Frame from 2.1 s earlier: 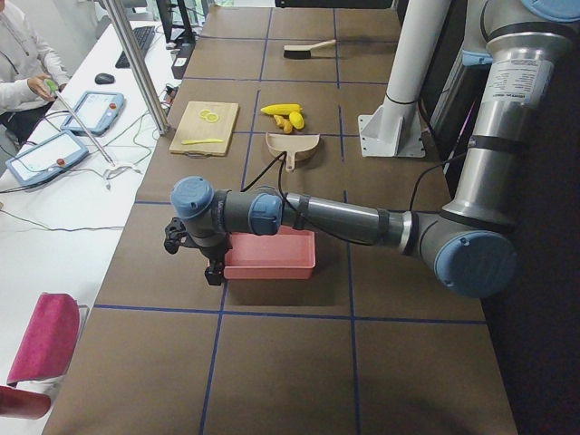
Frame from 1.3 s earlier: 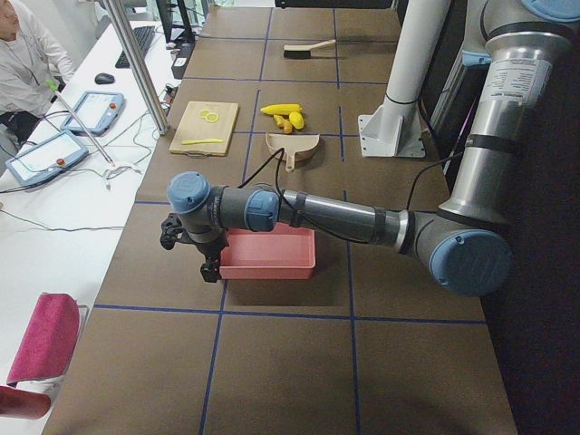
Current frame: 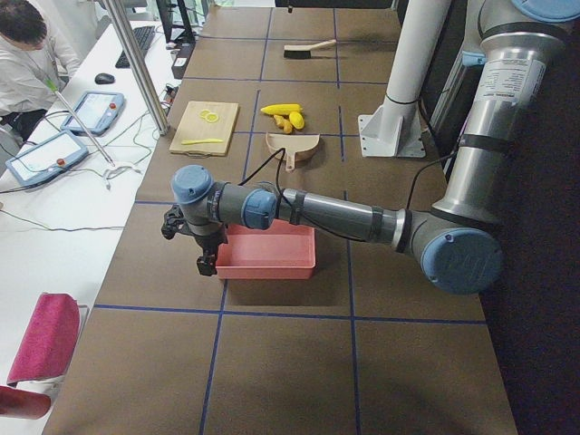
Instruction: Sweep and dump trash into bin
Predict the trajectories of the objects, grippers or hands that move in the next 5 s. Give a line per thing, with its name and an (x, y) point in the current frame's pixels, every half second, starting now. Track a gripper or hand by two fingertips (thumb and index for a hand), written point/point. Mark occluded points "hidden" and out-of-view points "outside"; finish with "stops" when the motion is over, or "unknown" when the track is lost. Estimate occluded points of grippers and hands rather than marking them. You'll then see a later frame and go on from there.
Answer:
hand brush with black bristles: (305, 50) (305, 50) (305, 50) (305, 50) (305, 50) (305, 51) (304, 52) (301, 59) (297, 66) (294, 72) (294, 75)
robot's left gripper: (215, 271)/(226, 243) (228, 227)/(241, 203) (238, 183)/(253, 164) (240, 174)/(258, 157) (242, 173)/(259, 158) (242, 170)/(260, 155) (242, 165)/(261, 152) (250, 159)/(272, 152) (269, 159)/(291, 155) (277, 160)/(299, 157) (281, 164)/(301, 161)
robot's right gripper: (290, 12)/(290, 7) (301, 23)/(302, 17) (314, 31)/(314, 25) (317, 43)/(318, 36) (319, 49)/(320, 42) (320, 50)/(321, 46) (320, 50)/(320, 49) (318, 61)/(317, 60) (313, 69)/(312, 67) stops

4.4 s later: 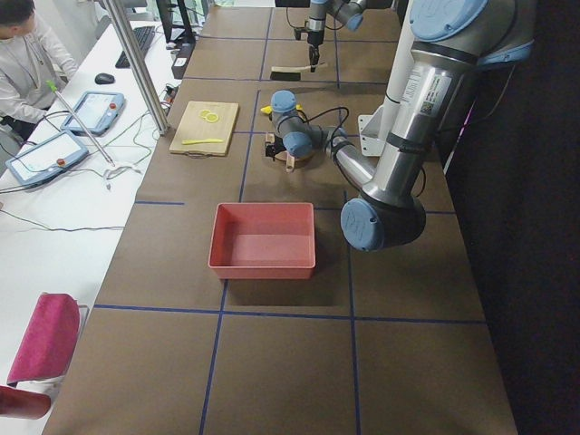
beige dustpan: (293, 148) (290, 148) (286, 148) (284, 148) (285, 146) (285, 145) (286, 144) (286, 140) (285, 135) (283, 129) (279, 124)
hand brush with black bristles: (295, 72) (294, 74) (294, 77) (294, 79) (294, 83) (295, 86) (295, 90) (296, 94) (297, 97) (298, 101) (296, 96)
robot's left gripper: (275, 160)/(297, 157) (280, 162)/(301, 159) (284, 166)/(299, 164) (286, 167)/(294, 166) (286, 166)/(294, 165) (284, 162)/(292, 162) (285, 161)/(293, 160) (285, 157)/(293, 157) (287, 151)/(295, 151) (287, 148)/(295, 148) (281, 142)/(288, 141)
robot's right gripper: (311, 71)/(311, 69) (312, 72)/(311, 70) (312, 75)/(311, 72) (312, 79)/(311, 76) (314, 82)/(313, 80) (314, 85)/(313, 83) (313, 90)/(313, 87) (315, 100)/(314, 97) (319, 110)/(319, 107) (319, 116)/(319, 113) (316, 103)/(316, 101)

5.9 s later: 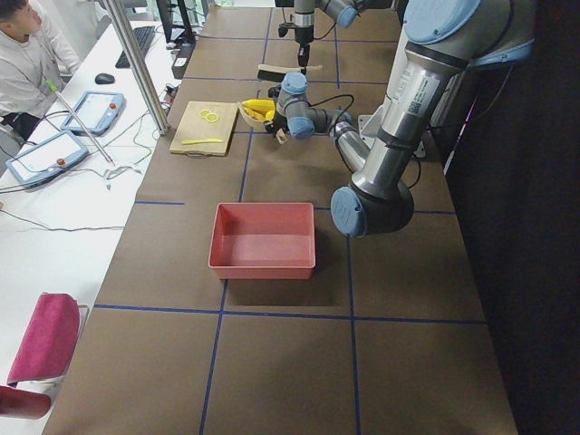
beige dustpan: (264, 116) (242, 140) (220, 163) (219, 195) (219, 227) (219, 242) (220, 239) (222, 237) (227, 191) (243, 155) (264, 146)
hand brush with black bristles: (283, 72) (280, 63) (278, 55) (279, 56) (280, 57) (280, 59) (281, 61) (282, 63) stops
yellow corn cob: (261, 105) (240, 127) (220, 148) hidden hidden hidden hidden (288, 233) stops
orange-brown ginger root: (256, 114) (234, 137) (212, 159) hidden hidden hidden hidden (237, 241) stops
small yellow toy potato: (272, 115) hidden hidden hidden (241, 251) (245, 253) (253, 256) (260, 259) stops
human hand on the left: outside outside outside outside outside outside outside (26, 141)/(22, 150) outside outside (6, 159)/(3, 167)
robot's left gripper: (273, 136)/(281, 135) (254, 152)/(262, 150) (235, 197)/(245, 194) (225, 240)/(236, 237) (215, 268)/(227, 270) (204, 272)/(215, 277) (196, 258)/(206, 265) (191, 248)/(201, 255) (184, 194)/(196, 199) (230, 159)/(240, 160) (270, 152)/(278, 153)
robot's right gripper: (302, 73)/(303, 71) (297, 60)/(298, 58) (297, 57)/(298, 54) (297, 57)/(298, 55) (298, 59)/(298, 56) (299, 60)/(299, 58) (299, 63)/(300, 60) (300, 64)/(300, 61) stops

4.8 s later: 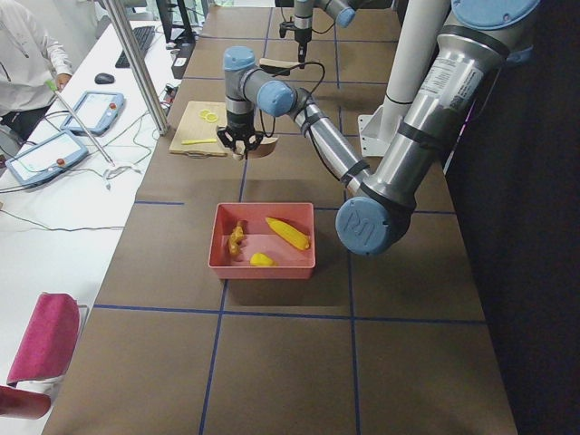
beige dustpan: (255, 147) (276, 145) (290, 145) (290, 149) stops
hand brush with black bristles: (283, 66) (283, 67) (283, 67) (282, 68) (282, 65) (287, 59) (296, 50) (299, 49) stops
robot's left gripper: (253, 153)/(262, 154) (280, 154)/(288, 154) (285, 154)/(294, 155) (278, 152)/(300, 154) (266, 150)/(289, 153) (233, 187)/(258, 185) (213, 227)/(239, 215) (215, 252)/(237, 232) (214, 267)/(232, 242) (218, 289)/(233, 260) (221, 303)/(232, 271)
robot's right gripper: (301, 68)/(302, 65) (301, 68)/(302, 65) (301, 69)/(301, 66) (300, 70)/(301, 67) (301, 68)/(301, 65) (303, 56)/(303, 53) (313, 47)/(313, 45) (317, 50)/(317, 48) (316, 50)/(316, 47) (307, 35)/(309, 29) (302, 16)/(303, 9)

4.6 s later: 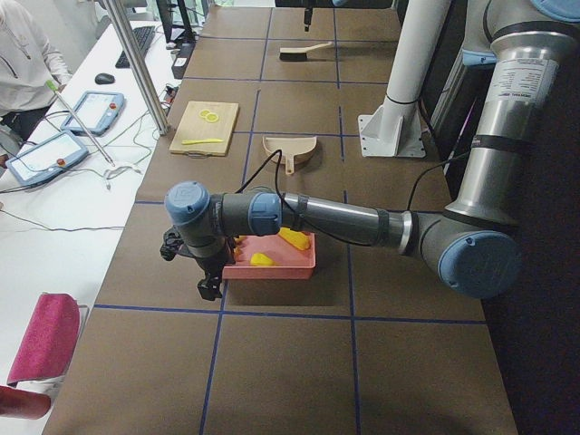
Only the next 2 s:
robot's left gripper: (219, 295)/(232, 264) (222, 303)/(231, 271) (220, 302)/(230, 269) (220, 306)/(231, 274) (221, 311)/(232, 278)
robot's right gripper: (306, 31)/(308, 25) (300, 10)/(301, 3) (300, 0)/outside stops

